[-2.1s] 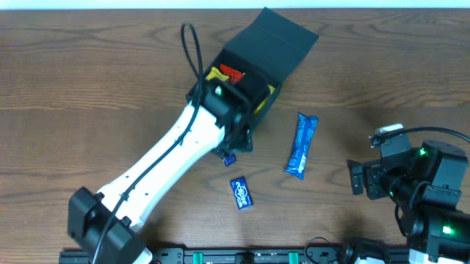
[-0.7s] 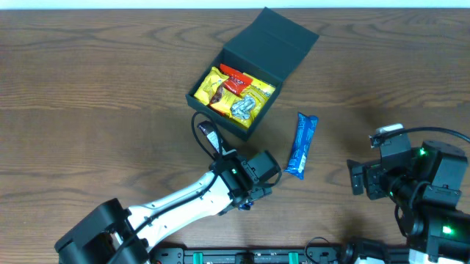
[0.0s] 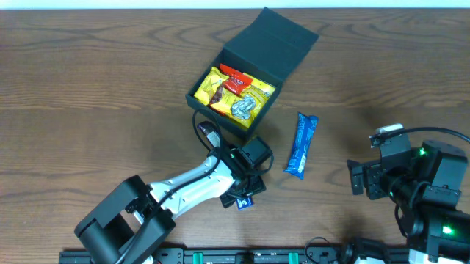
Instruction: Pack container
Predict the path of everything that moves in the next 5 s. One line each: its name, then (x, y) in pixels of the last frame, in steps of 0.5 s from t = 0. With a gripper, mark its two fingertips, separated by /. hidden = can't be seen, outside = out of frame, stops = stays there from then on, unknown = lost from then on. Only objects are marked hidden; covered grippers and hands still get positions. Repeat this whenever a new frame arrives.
blue Eclipse gum pack: (241, 193) (243, 192) (243, 192) (243, 192) (245, 190) (246, 187) (248, 174) (248, 147) hidden hidden hidden
robot's left gripper: (235, 195)/(257, 189) (238, 195)/(255, 191) (238, 193)/(251, 189) (239, 193)/(250, 189) (240, 191)/(251, 189) (241, 185)/(251, 187) (243, 167)/(252, 173) (239, 134)/(248, 141) (238, 113)/(246, 122) (231, 102)/(240, 110) (234, 99)/(243, 106)

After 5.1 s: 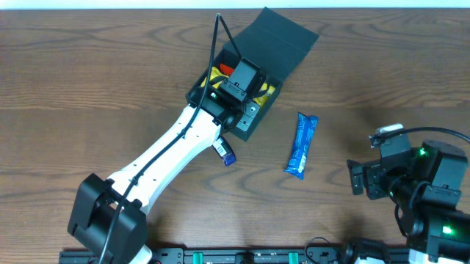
robot's left gripper: (234, 99)/(243, 107) (235, 101)/(243, 109) (238, 105)/(246, 113) (242, 105)/(249, 113) (241, 109)/(250, 118) (240, 104)/(251, 117) (218, 96)/(239, 106) (208, 139)/(236, 121) (211, 145)/(235, 126) (209, 145)/(216, 140) (224, 130)/(225, 130)

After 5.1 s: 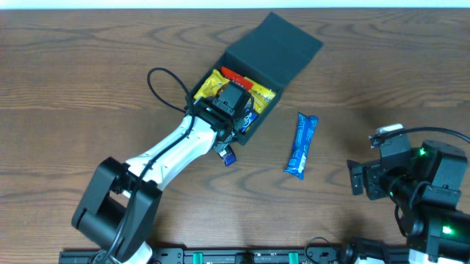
blue Eclipse gum pack: (248, 120) (253, 113) hidden (254, 111) stops
robot's left gripper: (226, 129)/(227, 128) (231, 118)/(231, 118) (222, 142)/(242, 133) (217, 176)/(250, 158) (206, 166)/(236, 145) (196, 155)/(224, 132) (201, 151)/(228, 134) (207, 152)/(229, 139) (208, 152)/(227, 141) (210, 149)/(220, 142) (207, 147)/(216, 142)

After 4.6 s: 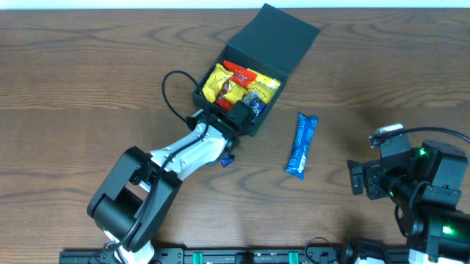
dark blue snack bar: (214, 144) (211, 146) (207, 149) (207, 150) (207, 150) (207, 150) (206, 150) hidden hidden hidden hidden
robot's left gripper: (210, 148)/(218, 143) (206, 146)/(214, 141) (199, 154)/(217, 143) (195, 164)/(214, 151) (200, 153)/(215, 142) (200, 155)/(212, 145) (202, 153)/(207, 149) (201, 153)/(204, 151) (209, 131)/(213, 129) (225, 84)/(229, 82) (244, 62)/(247, 60)

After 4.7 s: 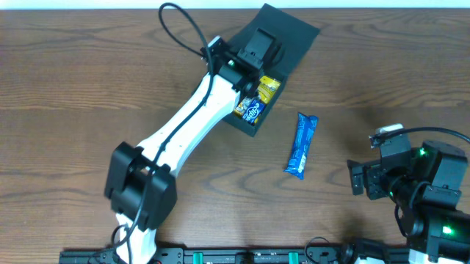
dark blue snack bar: hidden hidden hidden (250, 73) (250, 71) (251, 74) (251, 77) (251, 79) (250, 82) (250, 84) (249, 86)
robot's left gripper: (232, 74)/(236, 71) (245, 68)/(248, 66) (247, 77)/(250, 74) (242, 81)/(254, 70) (244, 72)/(253, 63) (245, 75)/(257, 65) (250, 71)/(253, 69) (249, 74)/(249, 74) (249, 76)/(250, 76) (246, 84)/(247, 84) (244, 87)/(249, 83)

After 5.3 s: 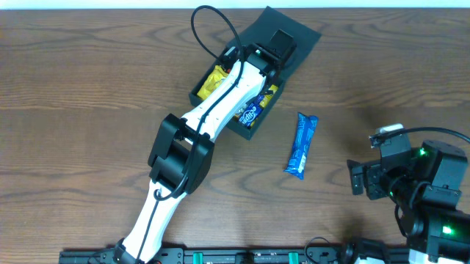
robot's left gripper: (245, 85)/(249, 82) (240, 79)/(241, 79) (255, 68)/(255, 67) (246, 67)/(247, 67) (242, 76)/(242, 76) (241, 71)/(242, 71) (243, 62)/(244, 62) (206, 98)/(236, 119) (159, 129)/(198, 149) (151, 144)/(189, 163) (151, 144)/(189, 163)
robot's right gripper: (348, 162)/(391, 152) (348, 162)/(391, 152) (348, 162)/(391, 152) (348, 162)/(391, 152) (348, 162)/(391, 152) (348, 162)/(391, 152) (348, 162)/(391, 152) (348, 162)/(391, 152) (348, 162)/(391, 152) (339, 161)/(379, 152) (325, 139)/(354, 152)

